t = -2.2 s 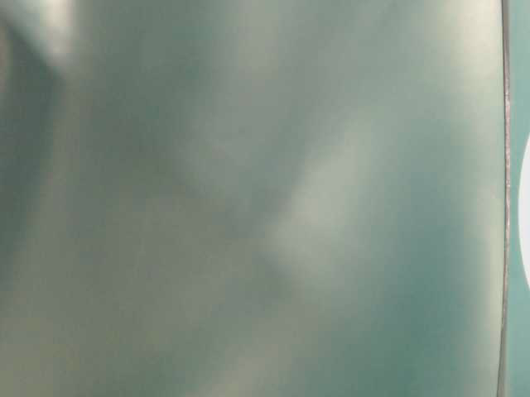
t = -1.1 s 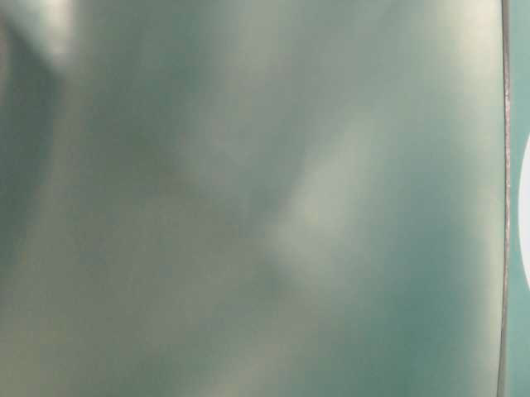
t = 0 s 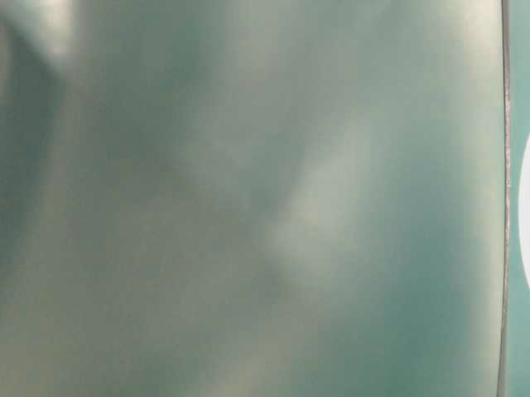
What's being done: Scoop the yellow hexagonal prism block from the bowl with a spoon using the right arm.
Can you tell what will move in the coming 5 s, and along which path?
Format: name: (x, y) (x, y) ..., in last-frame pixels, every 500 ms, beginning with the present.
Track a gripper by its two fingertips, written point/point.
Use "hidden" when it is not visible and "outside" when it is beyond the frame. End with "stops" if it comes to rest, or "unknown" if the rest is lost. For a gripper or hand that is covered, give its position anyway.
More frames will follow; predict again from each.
red plastic spoon: hidden hidden hidden hidden hidden hidden (463, 36) (491, 82) (505, 94) (517, 101) (528, 109)
robot's right gripper: outside outside outside outside outside outside outside/(418, 8) (472, 80)/(475, 79) (491, 100)/(488, 95) outside/(521, 88) outside

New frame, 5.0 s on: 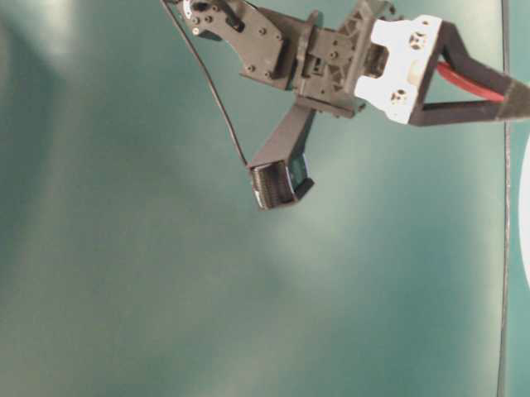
red plastic spoon: (528, 108) (528, 127) (528, 155) (509, 182) (497, 198) hidden hidden hidden hidden hidden hidden
robot's right gripper: outside outside outside/(528, 167) (508, 209)/(503, 199) (412, 174)/(415, 168) (410, 15)/(417, 21) outside outside outside outside outside

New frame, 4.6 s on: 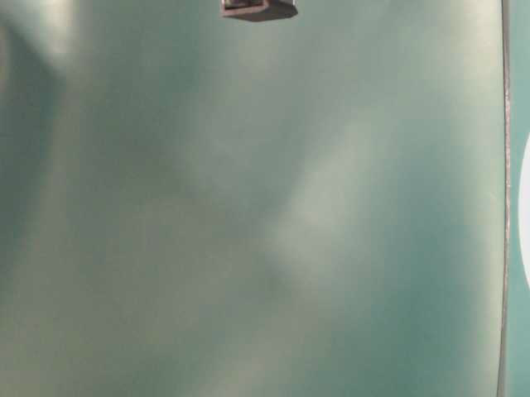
robot's right gripper: outside outside outside outside outside outside outside outside outside outside outside/(436, 10)

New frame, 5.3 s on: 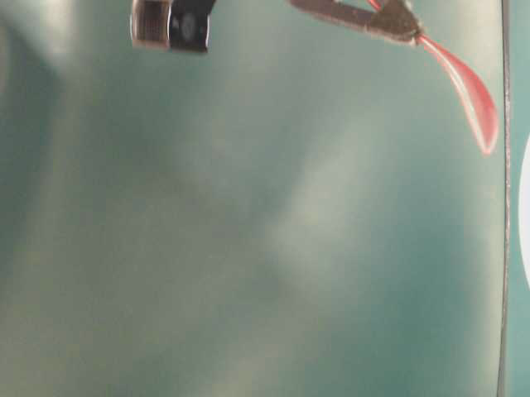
red plastic spoon: (439, 58) (468, 92) (509, 105) (528, 121) (527, 141) (514, 184) (458, 195) (472, 139) (496, 93) (524, 105) (528, 116)
robot's right gripper: (404, 32)/(413, 40) (445, 82)/(446, 87) (504, 102)/(496, 105) outside/(521, 133) outside outside/(520, 175) (430, 191)/(430, 186) (405, 105)/(412, 106) (488, 96)/(485, 97) outside outside

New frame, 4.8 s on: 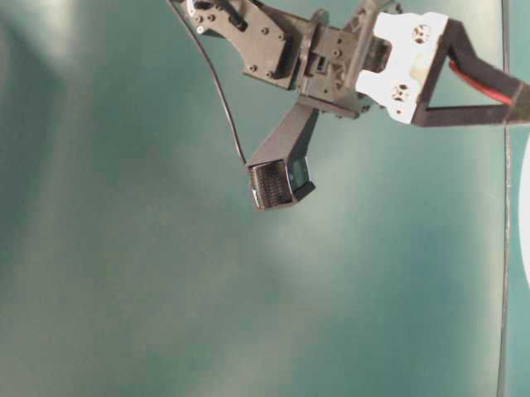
red plastic spoon: (528, 109) (528, 127) (527, 147) (520, 171) (514, 195) (510, 207) (506, 211) (440, 209) (337, 191) (331, 173) (328, 162)
yellow hexagonal block: hidden hidden hidden hidden hidden hidden hidden (455, 279) (338, 249) (331, 231) (329, 220)
robot's right gripper: outside outside outside outside/(521, 188) (511, 208)/(504, 197) (496, 209)/(490, 197) (488, 216)/(482, 204) (430, 214)/(429, 204) (305, 162)/(315, 161) (304, 150)/(314, 151) (297, 133)/(309, 136)

